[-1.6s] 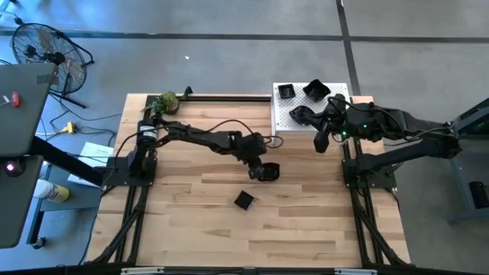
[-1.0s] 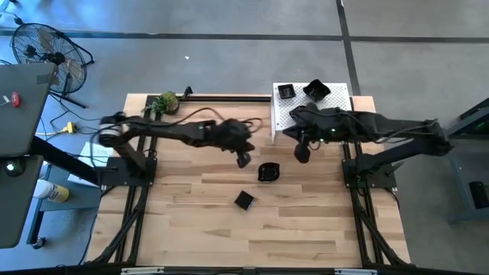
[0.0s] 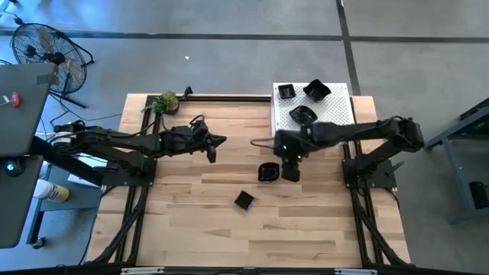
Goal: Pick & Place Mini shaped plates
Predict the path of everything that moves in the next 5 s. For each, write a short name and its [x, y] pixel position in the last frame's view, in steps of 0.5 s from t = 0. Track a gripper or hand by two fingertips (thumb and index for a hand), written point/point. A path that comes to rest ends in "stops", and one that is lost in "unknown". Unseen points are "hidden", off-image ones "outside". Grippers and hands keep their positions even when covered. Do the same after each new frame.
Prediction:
black rounded mini plate: [268, 172] [269, 173] [269, 173] [270, 174] [266, 171] [274, 151] [301, 115] stops
robot's right gripper: [281, 166]/[281, 160] [275, 170]/[277, 164] [274, 166]/[276, 161] [275, 168]/[275, 166] [274, 165]/[274, 165] [280, 146]/[280, 146] [315, 113]/[315, 113] [312, 112]/[313, 112] [312, 120]/[315, 119] [285, 158]/[285, 157] [262, 184]/[263, 182]

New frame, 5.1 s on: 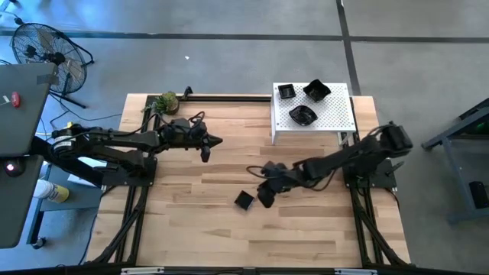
black square mini plate: [244, 200] [244, 200] [243, 201] [238, 180] [274, 98] [279, 95] [283, 92] stops
robot's right gripper: [258, 189]/[260, 186] [250, 199]/[252, 196] [250, 198]/[250, 198] [247, 180]/[247, 180] [280, 106]/[280, 106] [295, 91]/[295, 91] [295, 88]/[295, 88] [292, 89]/[292, 89] [291, 88]/[294, 88] [283, 97]/[283, 97] [296, 119]/[296, 119]

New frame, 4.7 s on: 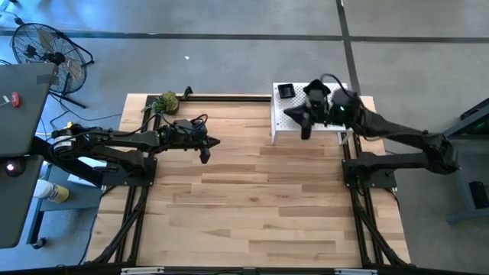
robot's left gripper: [220, 142]/[220, 142] [223, 136]/[223, 136] [224, 137]/[224, 137] [223, 134]/[223, 134] [224, 133]/[224, 133] [215, 130]/[215, 130] [195, 133]/[195, 133] [193, 139]/[193, 139] stops
robot's right gripper: [283, 109]/[283, 109] [306, 119]/[306, 119] [315, 121]/[316, 120] [317, 122]/[317, 122] [332, 126]/[332, 125] [322, 128]/[322, 127] [320, 127]/[320, 127] [313, 132]/[313, 131] stops

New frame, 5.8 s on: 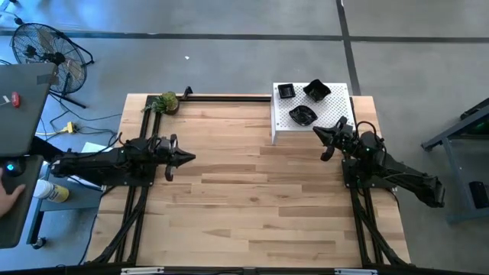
human hand: [24, 186]/[2, 169] [24, 178]/[6, 162] [21, 176]/[10, 160] [21, 175]/[9, 159] [22, 174]/[12, 159] [22, 173]/[16, 158] [22, 173]/[19, 158] [21, 180]/[16, 165] [21, 187]/[14, 172] outside outside

